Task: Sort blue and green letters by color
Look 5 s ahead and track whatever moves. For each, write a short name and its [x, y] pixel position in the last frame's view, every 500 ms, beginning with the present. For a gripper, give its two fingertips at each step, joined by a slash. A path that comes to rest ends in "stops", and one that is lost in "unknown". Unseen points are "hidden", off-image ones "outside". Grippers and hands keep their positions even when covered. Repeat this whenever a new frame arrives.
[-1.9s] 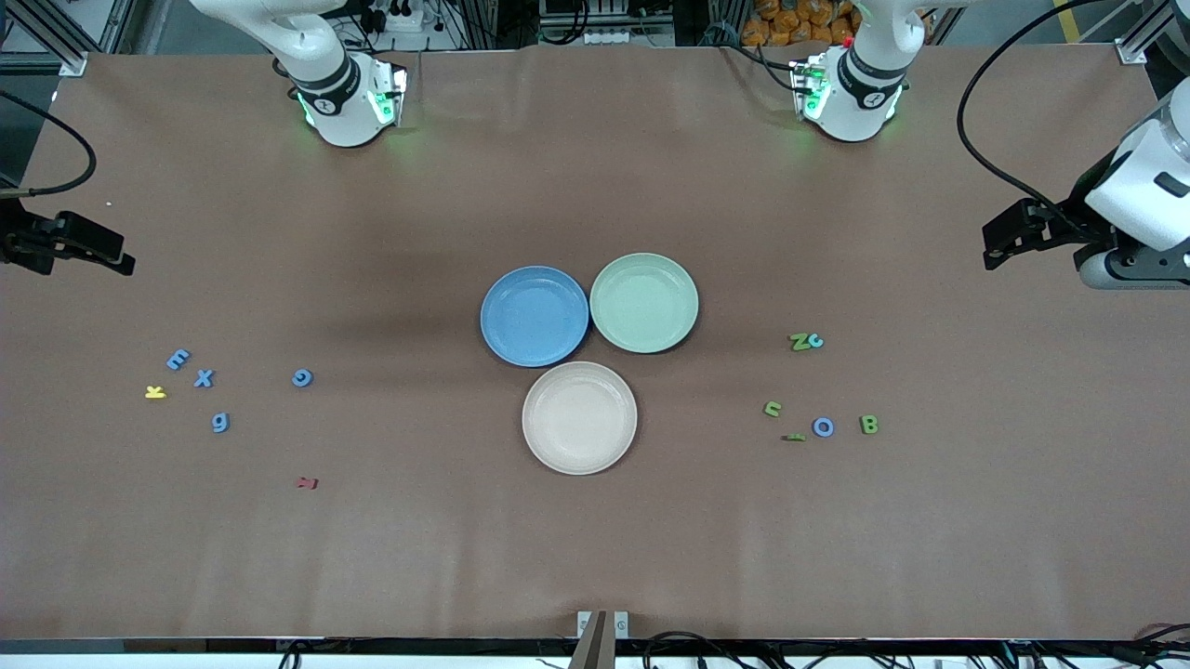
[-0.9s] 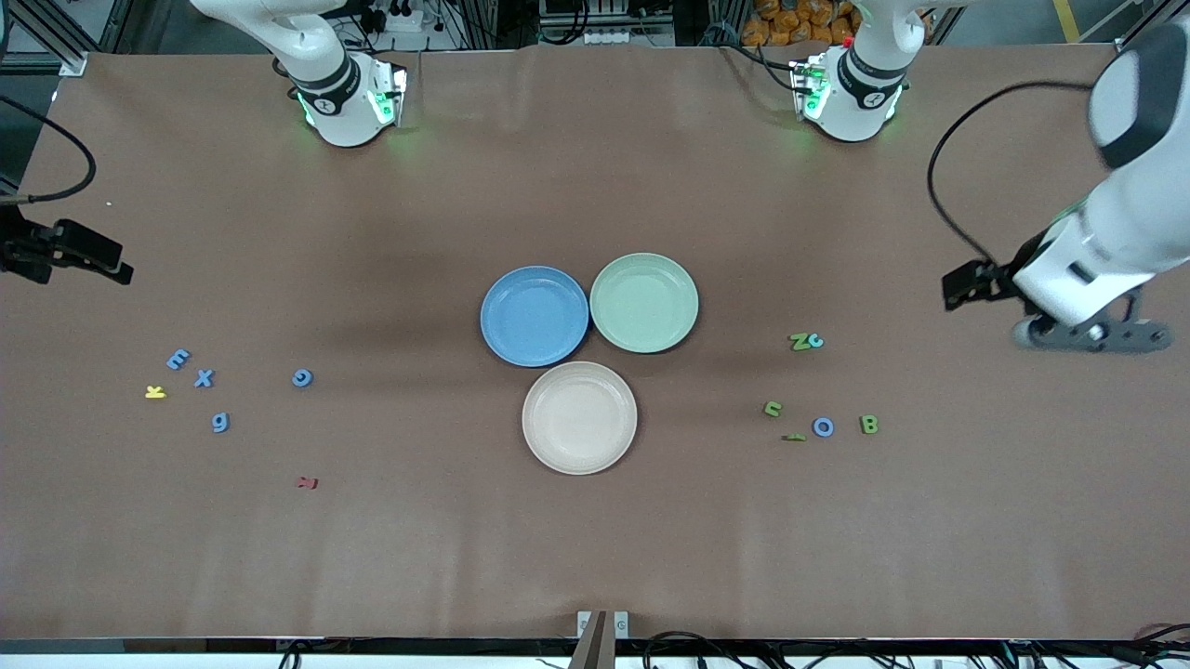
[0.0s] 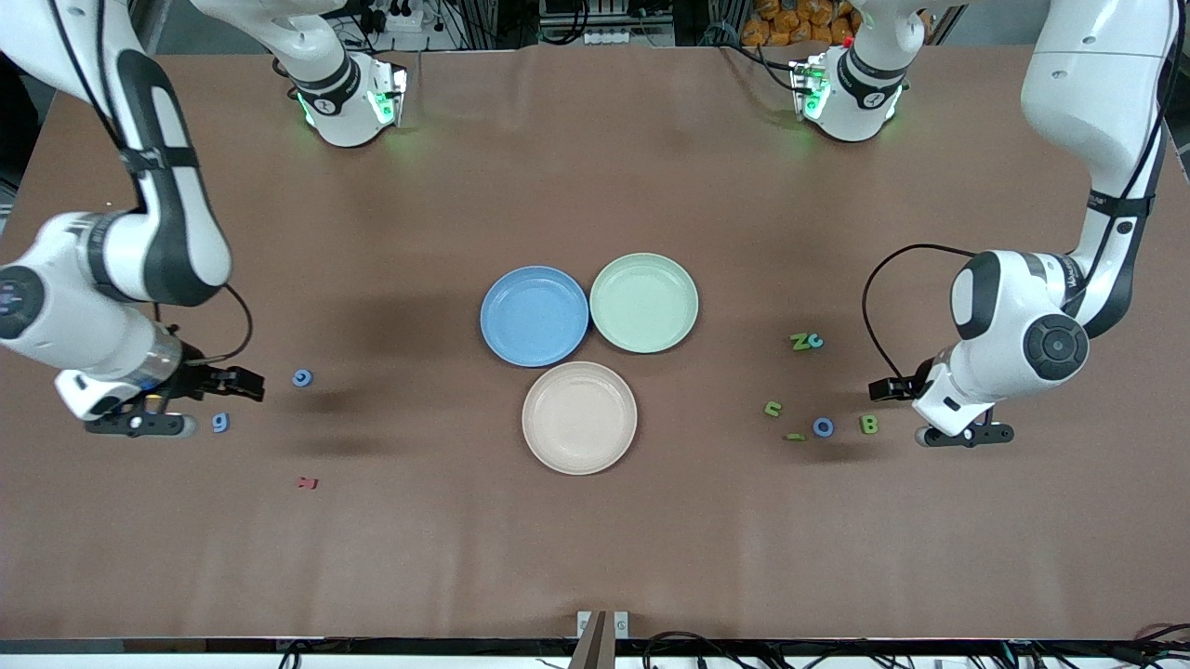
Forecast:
round blue letter G: [301, 377] hidden hidden [301, 377] [301, 377] [301, 376] [382, 358] hidden [537, 322] stops
robot's left gripper: [877, 397]/[927, 393] [859, 417]/[902, 414] [858, 424]/[898, 422] [858, 425]/[890, 424] [860, 425]/[882, 424] [861, 426]/[875, 425] [862, 426]/[876, 426] [850, 423]/[864, 423] [778, 390]/[793, 390] [701, 354]/[715, 352] [637, 317]/[650, 314]
robot's right gripper: [201, 393]/[256, 395] [268, 395]/[316, 395] [269, 383]/[315, 383] [278, 376]/[321, 376] [293, 378]/[311, 378] [287, 374]/[304, 374] [358, 357]/[377, 357] [483, 324]/[502, 324] [514, 311]/[551, 311] [439, 340]/[488, 350] [294, 381]/[344, 388]

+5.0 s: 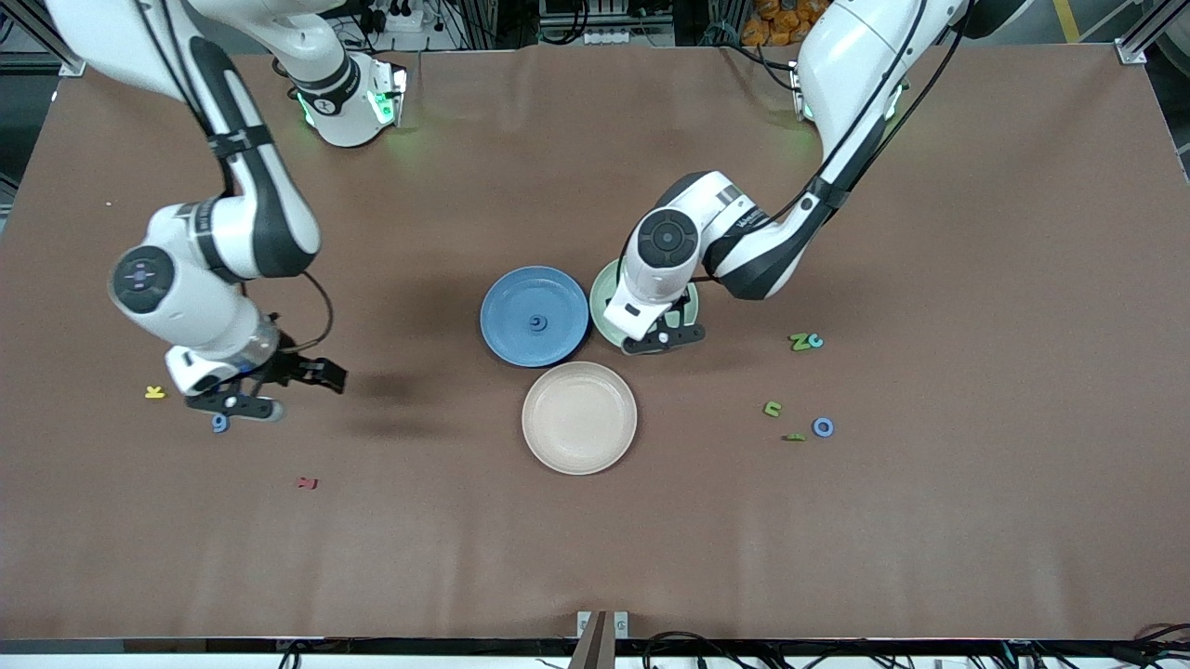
robot's left gripper: [636, 316]/[649, 313] [634, 299]/[647, 297] [638, 291]/[651, 289] [639, 290]/[652, 287] [635, 322]/[674, 315] [748, 381]/[799, 392] [737, 385]/[784, 400] [739, 388]/[785, 403] [746, 393]/[784, 405] [754, 400]/[788, 411] [762, 410]/[776, 414]
robot's right gripper: [288, 381]/[338, 388] [188, 387]/[240, 383] [164, 409]/[214, 400] [194, 421]/[240, 416] [196, 420]/[242, 416] [203, 421]/[242, 418] [215, 423]/[229, 422] [263, 411]/[277, 413] [381, 388]/[395, 391] [478, 347]/[493, 348] [534, 308]/[551, 308]

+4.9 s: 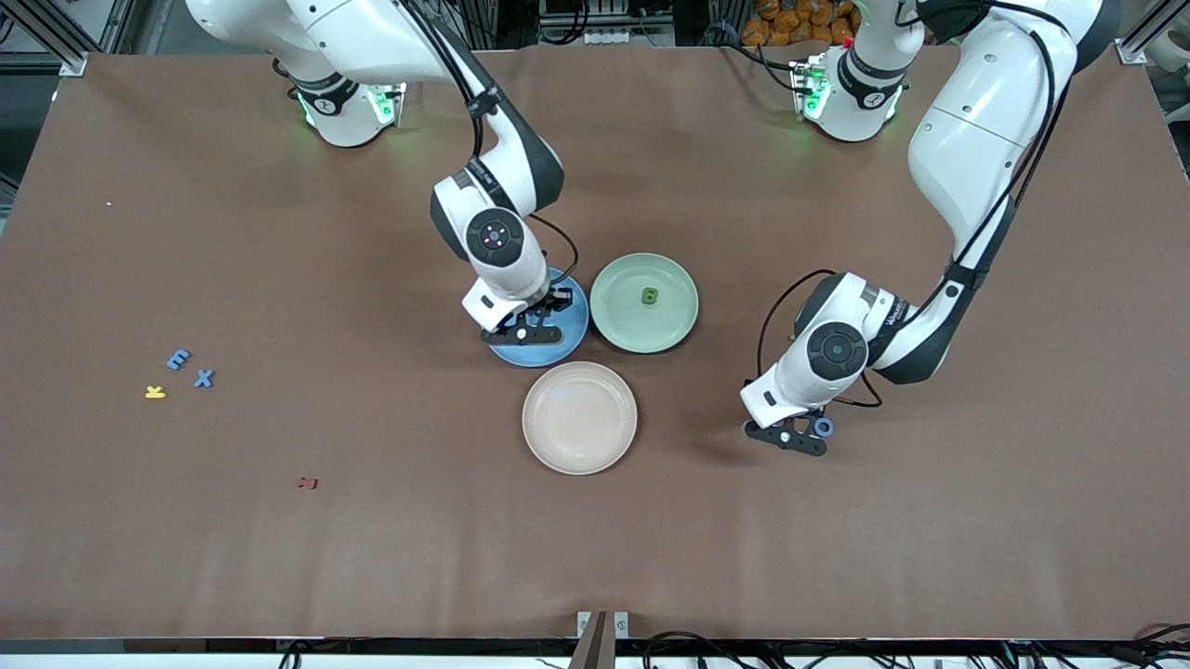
robot's left gripper: [764, 408]/[778, 412] [713, 395]/[728, 396] [632, 335]/[647, 334] [605, 319]/[642, 314] [669, 365]/[722, 366] [748, 368]/[800, 378] [759, 349]/[805, 370] [766, 323]/[801, 356] [795, 322]/[817, 358] stops
robot's right gripper: [532, 310]/[548, 310] [490, 326]/[537, 333] [345, 371]/[393, 385] [218, 382]/[268, 394] [158, 381]/[209, 384] [170, 372]/[219, 369] [171, 377]/[220, 374] [181, 379]/[225, 377] [196, 380]/[211, 379] [227, 389]/[241, 390] [363, 378]/[377, 381]

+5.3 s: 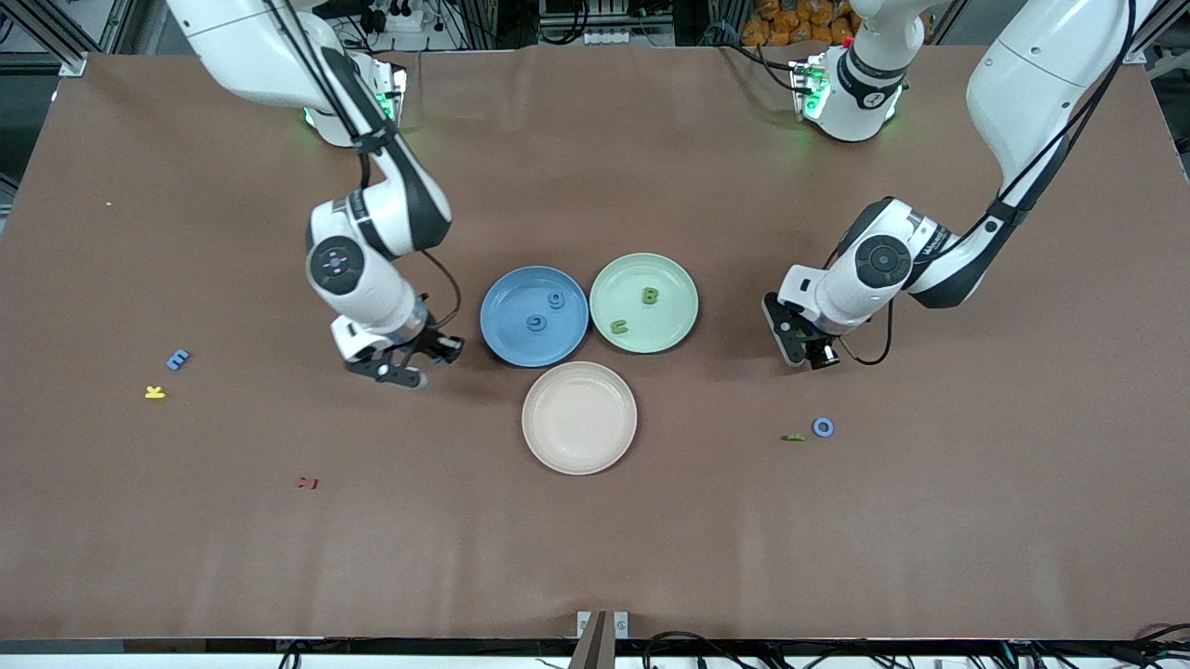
blue letter X: [441, 357] [520, 321] [528, 326] [526, 336] stops
green letter N: hidden hidden hidden [729, 351] hidden hidden hidden hidden hidden hidden [623, 299]
robot's left gripper: [792, 330]/[805, 357] [799, 345]/[806, 360] [776, 354]/[786, 368] [686, 333]/[701, 343] [634, 296]/[651, 301] [607, 281]/[624, 284] [605, 283]/[622, 286] [608, 286]/[625, 289] [613, 294]/[640, 298] [653, 329]/[704, 331] [750, 387]/[802, 399]
robot's right gripper: [431, 356]/[445, 359] [504, 319]/[520, 322] [488, 317]/[523, 332] [367, 357]/[399, 390] [233, 365]/[250, 408] [169, 341]/[201, 376] [135, 338]/[176, 363] [139, 350]/[177, 374] [134, 352]/[173, 375] [149, 353]/[186, 375] [171, 363]/[185, 371]

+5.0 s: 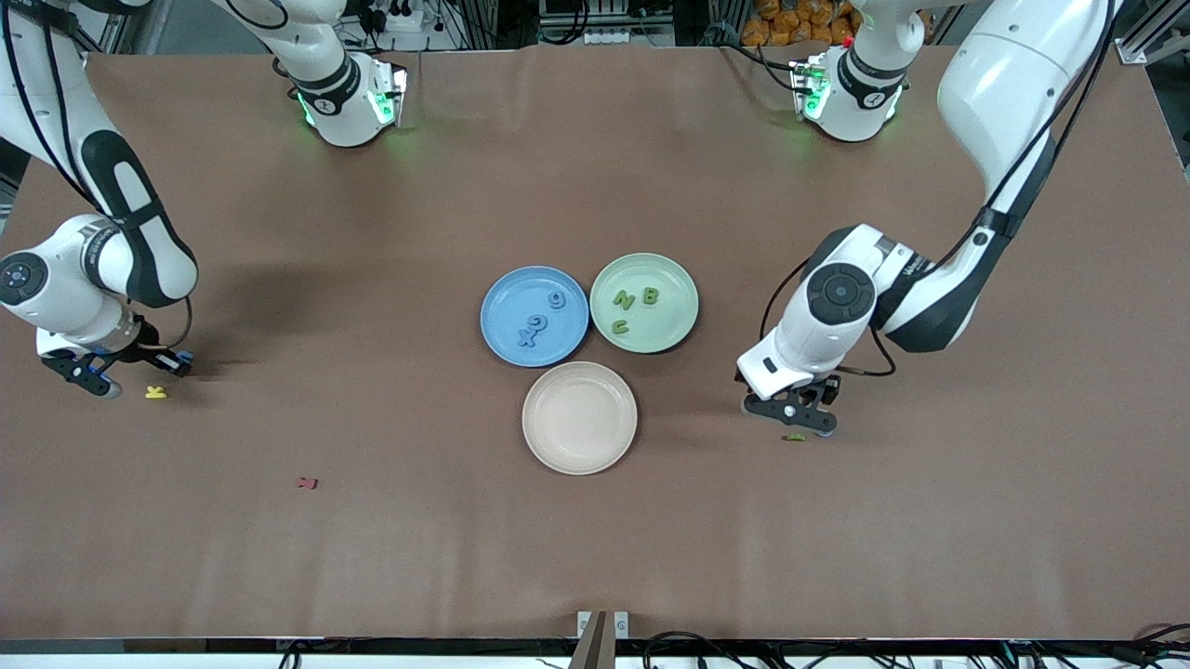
blue letter E: [182, 361] [205, 368] hidden hidden hidden hidden [524, 312] stops
robot's left gripper: [750, 388]/[801, 401] [776, 414]/[820, 433] [780, 421]/[820, 439] [780, 430]/[812, 440] [783, 431]/[804, 437] [793, 435]/[794, 436] [796, 441]/[796, 441] [792, 439]/[804, 442] [773, 428]/[821, 440] [770, 424]/[820, 435] [766, 421]/[811, 431]
robot's right gripper: [171, 363]/[184, 371] [196, 371]/[208, 377] [243, 382]/[256, 387] [357, 377]/[371, 381] [457, 341]/[471, 343] [507, 306]/[527, 309] [461, 323]/[507, 335] [330, 378]/[377, 391] [226, 379]/[277, 388] [158, 316]/[221, 324] [97, 281]/[173, 290]

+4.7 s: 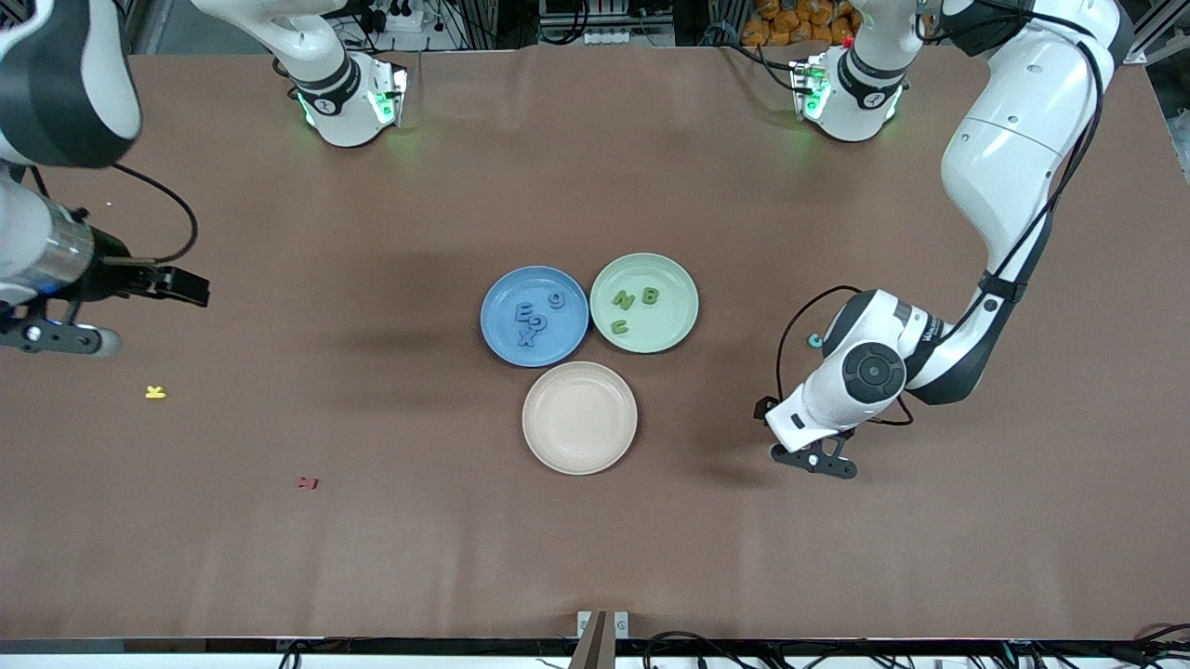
robot's left gripper: [768, 422]/[817, 434] [772, 423]/[815, 433] [776, 428]/[816, 437] [777, 435]/[807, 442] [783, 437]/[805, 443] [787, 441]/[803, 445] [787, 441]/[803, 445] [787, 445]/[802, 448] [776, 445]/[792, 449] [740, 430]/[756, 434] [673, 376]/[689, 377]
robot's right gripper: [133, 291]/[204, 299] [74, 257]/[154, 267] [83, 266]/[160, 275] [63, 261]/[141, 272] [62, 260]/[140, 271] [80, 264]/[157, 273] [86, 266]/[163, 275] [103, 269]/[179, 275] stops

